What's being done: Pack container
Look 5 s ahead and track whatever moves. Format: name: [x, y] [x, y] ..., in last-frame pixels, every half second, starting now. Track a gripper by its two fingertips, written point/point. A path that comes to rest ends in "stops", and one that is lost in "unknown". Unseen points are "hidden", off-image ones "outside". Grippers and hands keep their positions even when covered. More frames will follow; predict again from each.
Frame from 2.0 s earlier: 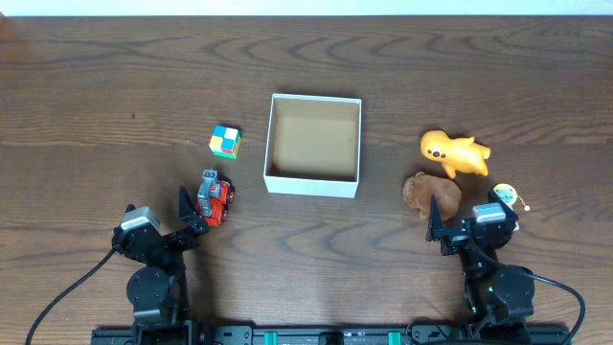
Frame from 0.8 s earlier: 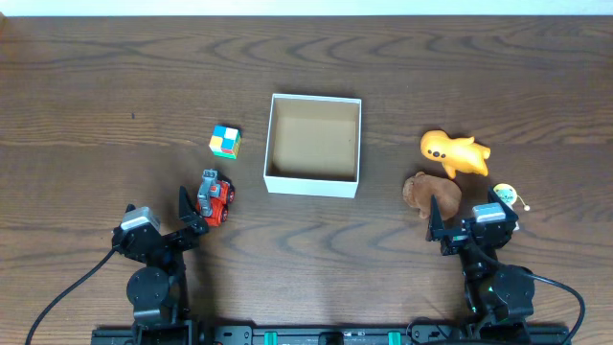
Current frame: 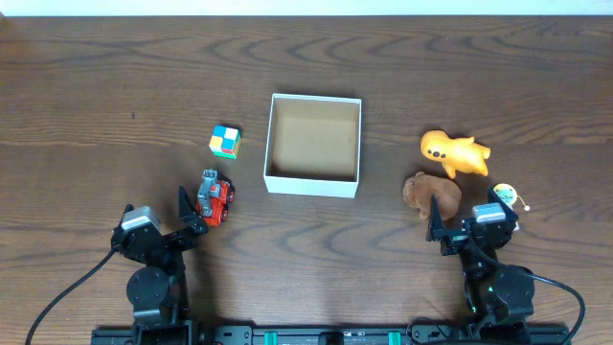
robot's left gripper: [134, 206]/[181, 189] [107, 202]/[157, 177] [126, 128]/[181, 118] [179, 131]/[227, 133] [186, 163]/[232, 162] [188, 185]/[232, 184] [188, 184]/[232, 182] [190, 192]/[233, 191] [194, 194]/[234, 194] [199, 196]/[226, 196] [190, 201]/[233, 201]

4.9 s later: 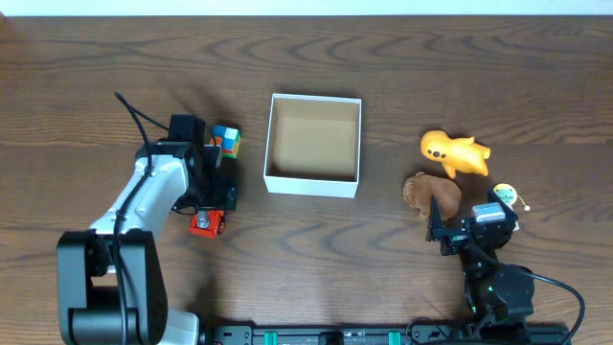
red toy truck: [211, 209] [210, 210] [210, 210] [210, 210] [210, 210] [210, 210] [212, 210] [213, 197] [216, 152] [252, 110] [279, 91]
robot's left gripper: [192, 202]/[232, 203] [186, 207]/[231, 211] [189, 201]/[231, 212] [196, 207]/[227, 214] [195, 210]/[229, 218] [196, 209]/[229, 217] [201, 212]/[225, 218] [201, 202]/[224, 206] [194, 144]/[219, 145] [227, 78]/[252, 80] [281, 90]/[305, 94]

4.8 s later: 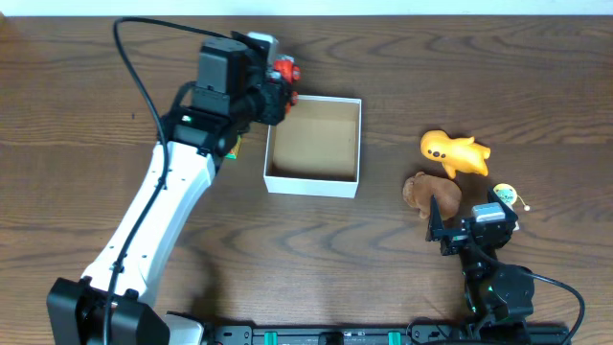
red toy truck: [277, 85] [283, 104] [289, 122] [294, 136] [293, 140] [292, 142] [292, 146] [293, 152] stops
robot's left gripper: [267, 84]/[291, 88] [291, 113]/[316, 115] [281, 128]/[305, 130] [282, 137]/[305, 140] [281, 142]/[303, 145] [280, 142]/[303, 146] [278, 143]/[305, 147] [279, 142]/[306, 146] [298, 117]/[309, 118] [316, 129]/[318, 129] [315, 142]/[316, 142]

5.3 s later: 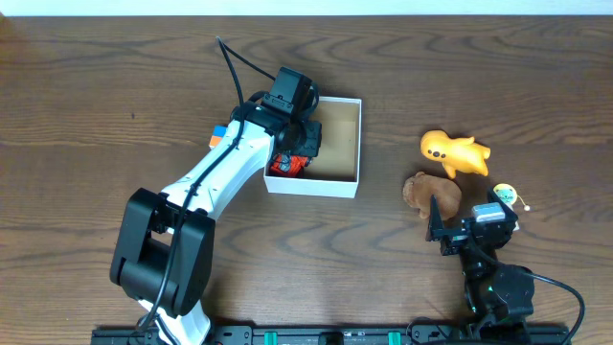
multicolored puzzle cube: [225, 142] [225, 142] [225, 142] [225, 142] [225, 142] [225, 142] [225, 142] [223, 142] [222, 135] [241, 117] [277, 93]
robot's left gripper: [308, 142]/[309, 142] [296, 138]/[297, 138] [295, 141]/[296, 141] [290, 105]/[316, 107] [215, 93]/[258, 88] [192, 118]/[232, 115] [203, 138]/[240, 139] [211, 137]/[236, 138] [213, 136]/[234, 137] [213, 69]/[236, 70] [267, 50]/[291, 54]

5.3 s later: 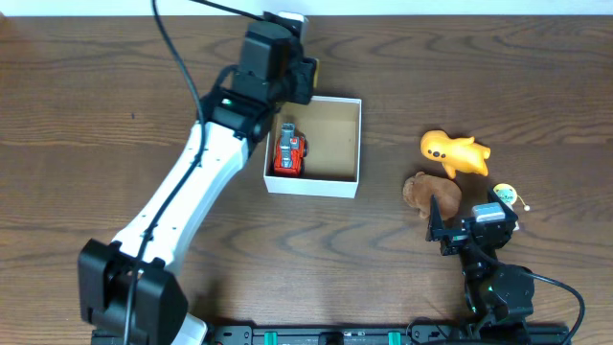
multicolored puzzle cube: [301, 77] hidden hidden hidden hidden hidden hidden [313, 120] hidden hidden hidden
robot's left gripper: [293, 63]/[316, 67] [308, 104]/[329, 107] [309, 114]/[329, 118] [295, 108]/[315, 110] [296, 102]/[318, 104] [297, 101]/[317, 104] [293, 101]/[320, 106] [320, 99]/[324, 100] [334, 113]/[335, 114] [332, 121]/[333, 122] [326, 120]/[327, 120]

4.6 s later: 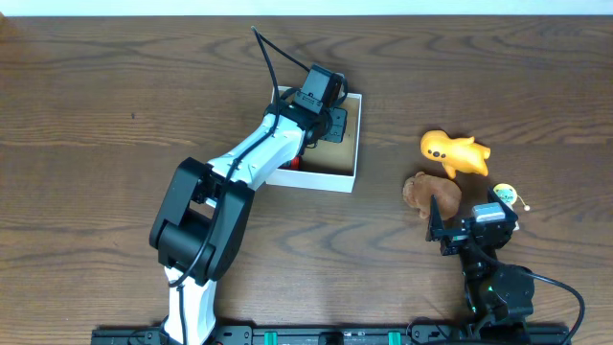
robot's left gripper: [332, 121]/[333, 122] [325, 120]/[326, 120] [313, 121]/[314, 122] [313, 116]/[313, 116] [302, 116]/[303, 116] [301, 97]/[302, 97] [208, 74]/[226, 71] [111, 94]/[155, 73] stops

